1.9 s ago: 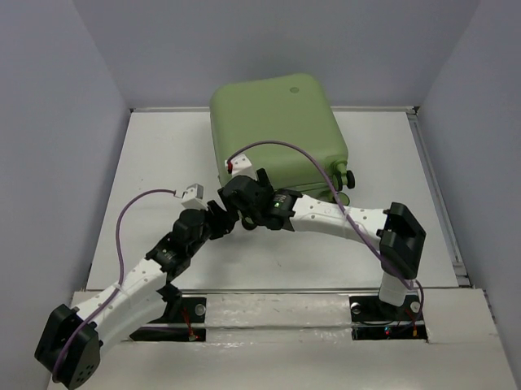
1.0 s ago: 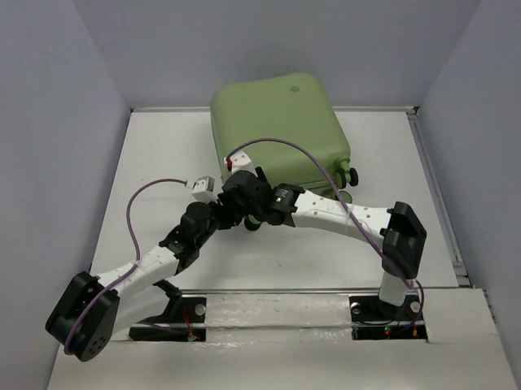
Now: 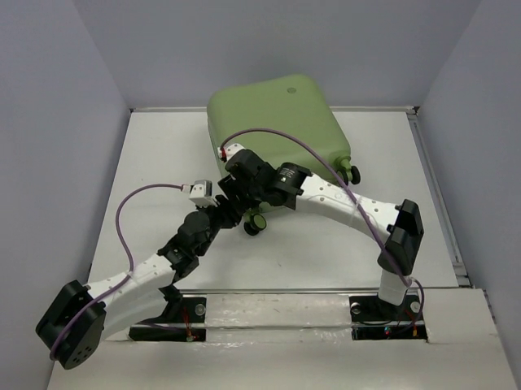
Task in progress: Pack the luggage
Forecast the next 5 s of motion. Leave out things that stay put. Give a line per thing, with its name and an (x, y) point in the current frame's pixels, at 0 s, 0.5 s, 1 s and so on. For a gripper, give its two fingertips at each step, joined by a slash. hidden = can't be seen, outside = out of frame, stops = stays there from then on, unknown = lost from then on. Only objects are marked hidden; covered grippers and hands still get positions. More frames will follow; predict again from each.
green hard-shell suitcase: (277, 141) (278, 140) (278, 140) (288, 142) (291, 143) (291, 143) (293, 141) stops
robot's left gripper: (234, 202)/(244, 201) (238, 204)/(249, 204) (256, 222)/(260, 223) (254, 222)/(267, 225) (276, 218)/(291, 221) (289, 206)/(308, 206) (292, 202)/(299, 201) (292, 198)/(293, 198) (290, 196)/(312, 194) (299, 199)/(316, 196) (293, 196)/(308, 193)
robot's right gripper: (232, 205)/(248, 193) (239, 206)/(254, 195) (237, 200)/(252, 190) (280, 200)/(295, 194) (309, 206)/(314, 204) (301, 226)/(312, 222) (287, 222)/(298, 216) (289, 206)/(301, 201) (292, 217)/(304, 212) stops

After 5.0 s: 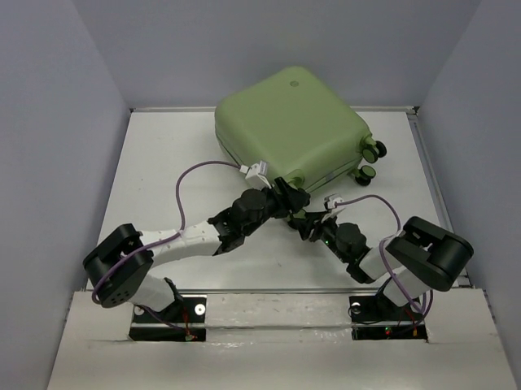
robot's left gripper: (293, 196)/(308, 193) (297, 186)/(297, 186) (292, 190)/(300, 188) (293, 201)/(309, 199) (275, 203)/(296, 201) (289, 213)/(310, 213) (297, 205)/(319, 205) (300, 198)/(321, 194) (303, 195)/(320, 186) (306, 193)/(317, 185) (305, 194)/(315, 187)
robot's right gripper: (294, 217)/(304, 212) (282, 215)/(291, 209) (286, 214)/(295, 209) (289, 209)/(298, 204) (296, 212)/(310, 206) (307, 214)/(320, 211) (308, 215)/(321, 212) (309, 216)/(321, 213) (308, 216)/(321, 213) (308, 217)/(320, 214) (300, 215)/(308, 211)

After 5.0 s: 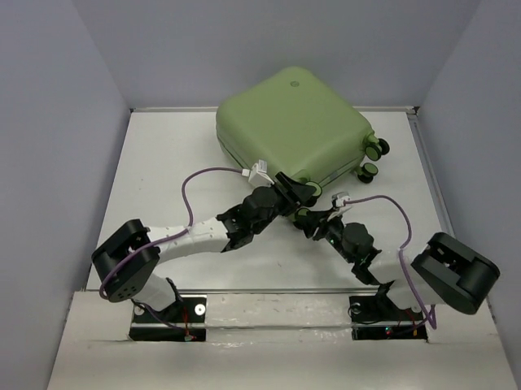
robot's left gripper: (304, 195)/(314, 187) (300, 195)/(310, 188) (295, 196)/(305, 189) (303, 194)/(314, 187) (317, 185)/(328, 178) (308, 196)/(327, 191) (259, 191)/(279, 193) (275, 213)/(294, 219) (285, 209)/(298, 213) (290, 204)/(296, 206) (290, 205)/(290, 205)
robot's right gripper: (298, 214)/(306, 211) (290, 207)/(293, 205) (298, 204)/(298, 204) (286, 213)/(286, 213) (258, 221)/(258, 221) (268, 230)/(287, 222) (290, 214)/(317, 209) (304, 184)/(333, 176) (301, 192)/(315, 186) stops

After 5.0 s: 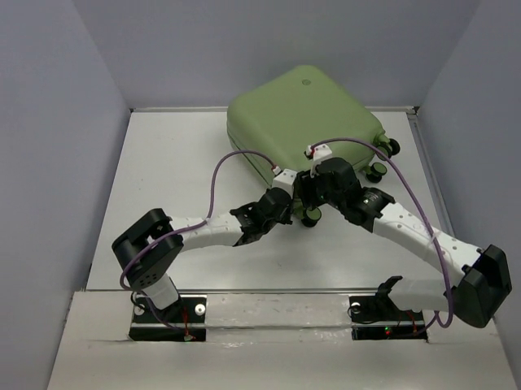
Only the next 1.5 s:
green hard-shell suitcase: (306, 136) (305, 139) (298, 151) (290, 159)
robot's left gripper: (290, 205)/(290, 205) (269, 197)/(269, 197) (221, 174)/(246, 171) (192, 178)/(217, 176)
robot's right gripper: (300, 192)/(313, 187) (298, 194)/(311, 189) (283, 206)/(295, 199) (240, 232)/(263, 213)

